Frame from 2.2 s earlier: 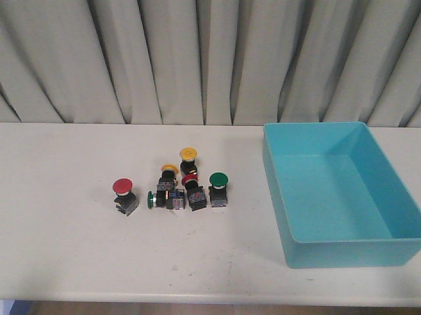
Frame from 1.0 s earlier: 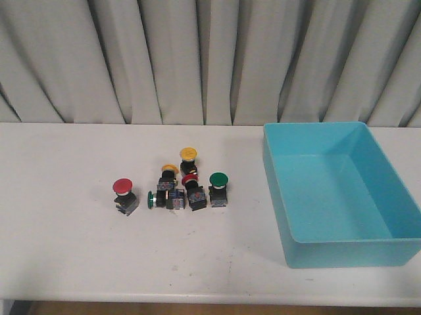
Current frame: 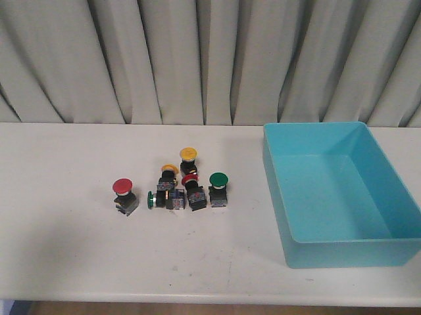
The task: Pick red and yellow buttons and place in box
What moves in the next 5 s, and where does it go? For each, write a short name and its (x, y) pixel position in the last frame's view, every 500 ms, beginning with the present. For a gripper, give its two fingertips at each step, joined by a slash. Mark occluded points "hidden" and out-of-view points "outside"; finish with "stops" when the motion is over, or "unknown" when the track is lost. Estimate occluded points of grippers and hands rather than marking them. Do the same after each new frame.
red mushroom push button: (125, 196) (125, 196) (125, 196) (125, 196) (126, 197) (124, 185) (151, 154) (204, 147) (251, 157) (256, 154) (255, 146)
robot's left gripper: outside (7, 100)/(43, 102) (104, 141)/(128, 145) (122, 180)/(143, 184) (124, 188)/(142, 192) (124, 192)/(135, 195) (137, 148)/(147, 147) (215, 138)/(225, 135) (244, 138)/(255, 134) stops
robot's right gripper: outside outside outside outside outside outside (392, 162)/outside (246, 190)/(283, 151) (238, 187)/(273, 148) (238, 177)/(266, 147) (242, 173)/(262, 151)

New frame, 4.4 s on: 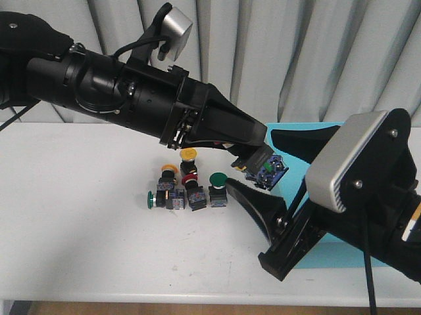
red mushroom push button: (256, 156) (256, 148) (256, 141) (281, 140) (348, 137) (312, 168) (295, 188) stops
robot's left gripper: (246, 140)/(256, 136) (246, 140)/(257, 136) (246, 121)/(259, 117) (229, 136)/(247, 137) (207, 149)/(225, 158) (207, 149)/(225, 158) (203, 151)/(220, 161) (165, 158)/(181, 175) (146, 132)/(167, 148) (159, 104)/(182, 112) (182, 115)/(203, 119)
robot's right gripper: (235, 181)/(268, 145) (242, 174)/(262, 152) (243, 166)/(263, 144) (276, 134)/(299, 115) (342, 148)/(362, 144) (296, 188)/(310, 185) (289, 180)/(318, 175) (321, 102)/(356, 94) (335, 182)/(367, 163) (349, 253)/(381, 230) (357, 247)/(392, 224)

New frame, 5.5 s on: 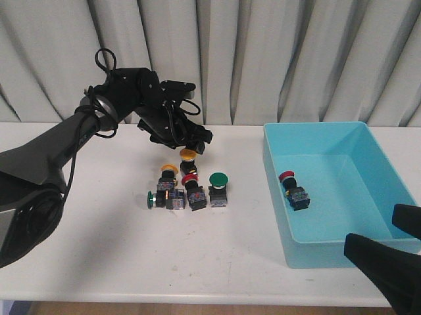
yellow mushroom push button: (189, 163) (189, 163) (186, 161) (191, 153) (197, 100) (221, 52) (229, 145) (276, 142) (293, 129) (294, 122) (320, 97)
robot's left gripper: (180, 146)/(200, 149) (177, 157)/(196, 161) (181, 155)/(194, 158) (185, 144)/(198, 146) (188, 83)/(200, 81) (209, 29)/(224, 23) (207, 125)/(219, 127) (251, 120)/(263, 120) (264, 108)/(276, 107) (262, 109)/(274, 108) (254, 115)/(274, 116)
robot's right gripper: (358, 247)/(393, 224) (358, 245)/(394, 222) (358, 244)/(394, 222) (359, 244)/(395, 222) (352, 218)/(390, 189) (318, 124)/(354, 88) (290, 159)/(314, 110) (279, 165)/(300, 118) (279, 159)/(294, 127) (281, 158)/(291, 133) (286, 143)/(298, 121)

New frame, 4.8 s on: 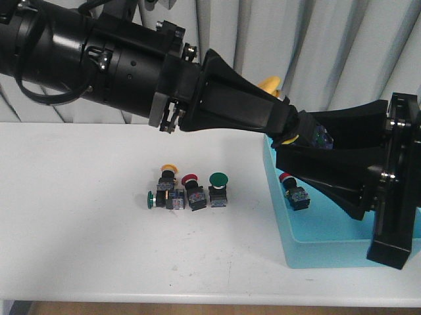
yellow mushroom push button: (295, 122) (360, 58) (333, 148) (316, 169) (312, 183) stops
robot's left gripper: (256, 114)/(272, 115) (246, 129)/(265, 135) (207, 154)/(219, 166) (207, 156)/(215, 165) (198, 158)/(206, 167) (142, 155)/(148, 163) (113, 85)/(113, 85) (49, 203)/(50, 203) (35, 197)/(35, 197) (2, 213)/(2, 213) outside
robot's right gripper: (281, 155)/(293, 131) (343, 81)/(365, 71) (326, 158)/(343, 156) (309, 178)/(323, 177) (301, 172)/(326, 170) (311, 71)/(314, 70) (365, 145)/(365, 145) (356, 245)/(357, 245) (354, 248)/(354, 248) stops

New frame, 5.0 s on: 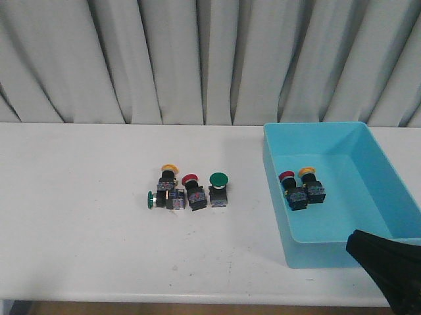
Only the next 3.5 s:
robot's right gripper: (353, 249)/(353, 249) (353, 249)/(353, 249) (353, 249)/(353, 249) (354, 248)/(354, 248) outside outside outside outside

